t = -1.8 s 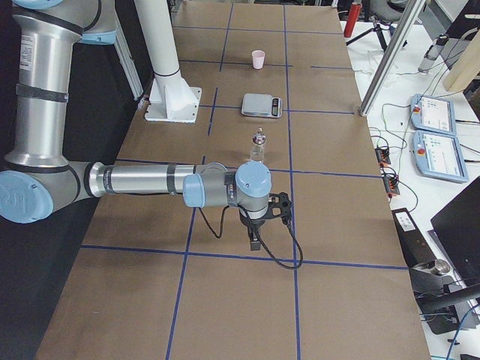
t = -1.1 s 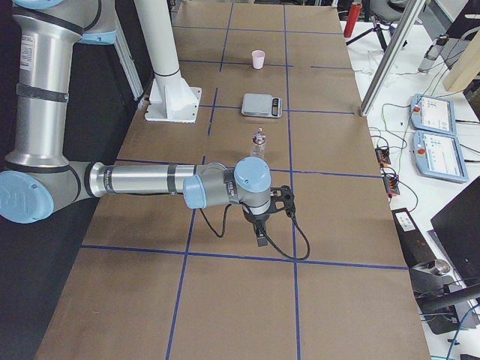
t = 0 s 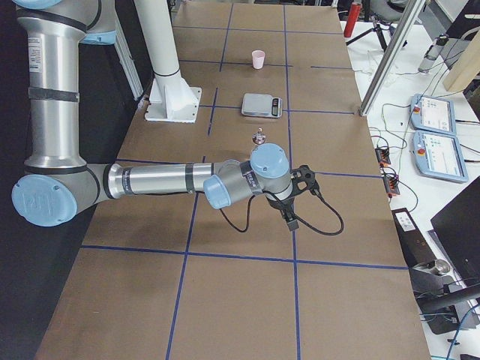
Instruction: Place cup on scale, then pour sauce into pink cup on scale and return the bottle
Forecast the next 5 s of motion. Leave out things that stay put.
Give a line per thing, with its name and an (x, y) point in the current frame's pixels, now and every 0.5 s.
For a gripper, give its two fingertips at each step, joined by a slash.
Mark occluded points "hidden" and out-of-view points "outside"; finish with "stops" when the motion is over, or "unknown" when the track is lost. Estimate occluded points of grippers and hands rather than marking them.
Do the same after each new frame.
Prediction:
pink cup: (258, 59) (258, 59) (258, 59) (258, 59) (258, 59) (259, 64) (260, 69) (261, 76) (261, 85) (260, 94) (260, 94)
left gripper: outside outside (268, 33)/(271, 28) (263, 43)/(265, 39) (258, 53)/(258, 50) (259, 58)/(259, 56) (261, 63)/(261, 60) (262, 69)/(262, 67) (261, 78)/(261, 76) (261, 88)/(261, 86) (261, 84)/(262, 78)

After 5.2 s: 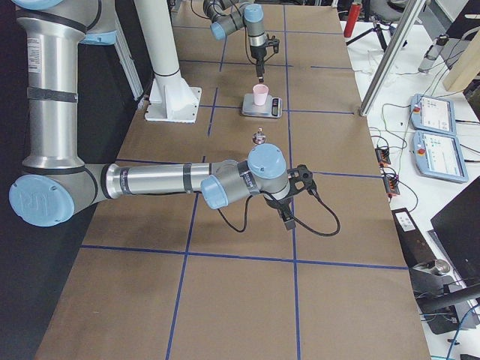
right gripper: (291, 229)/(289, 222) (282, 194)/(281, 186) (273, 159)/(272, 150) (258, 146)/(260, 140) (241, 138)/(247, 136) (241, 147)/(246, 143) (242, 158)/(246, 151) (245, 164)/(249, 156) (251, 163)/(253, 154) (256, 163)/(258, 153) (262, 157)/(263, 148)

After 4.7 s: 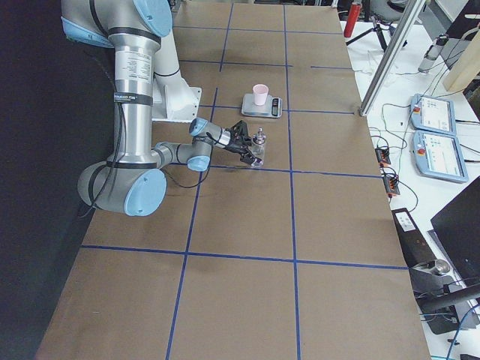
clear glass sauce bottle: (257, 150) (263, 144) (268, 135) (272, 121) (276, 107) stops
right gripper: (258, 163)/(259, 153) (264, 155)/(264, 146) (270, 144)/(270, 136) (275, 129)/(275, 121) (281, 114)/(280, 106) (278, 111)/(280, 101) (274, 110)/(279, 98) stops

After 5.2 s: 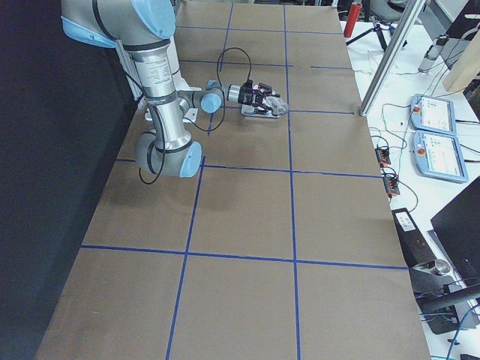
clear glass sauce bottle: (275, 103) (275, 103) (274, 103) (274, 100) (273, 93) (273, 86) (272, 84) (271, 104) (271, 133) (270, 142) (269, 144)
right gripper: (273, 110)/(280, 96) (273, 110)/(280, 96) (273, 109)/(280, 95) (273, 107)/(280, 94) (275, 101)/(279, 91) (276, 95)/(278, 88) (277, 94)/(276, 86) (276, 113)/(274, 105) (274, 142)/(273, 134) (272, 152)/(272, 143) (270, 155)/(270, 146)

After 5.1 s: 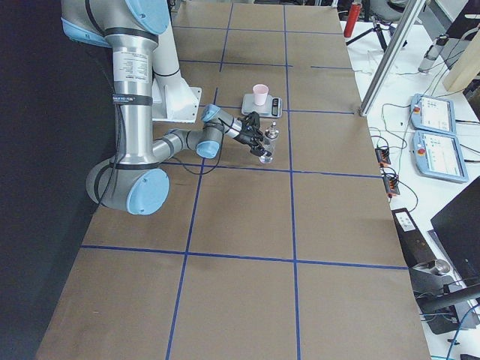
right gripper: (269, 155)/(270, 147) (269, 156)/(270, 148) (269, 157)/(269, 149) (268, 159)/(269, 150) (268, 160)/(269, 151) (268, 161)/(269, 152) (267, 162)/(268, 152) (265, 162)/(267, 153) (263, 163)/(265, 153) (256, 164)/(259, 152) (249, 166)/(252, 151)

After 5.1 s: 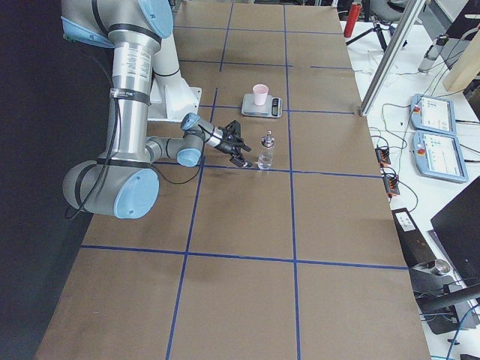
right gripper: (248, 166)/(251, 151) (256, 176)/(258, 160) (265, 185)/(264, 169) (273, 198)/(271, 182) (280, 215)/(277, 199) (272, 236)/(270, 220) (262, 258)/(261, 242) (260, 256)/(260, 243) (259, 253)/(259, 243) stops

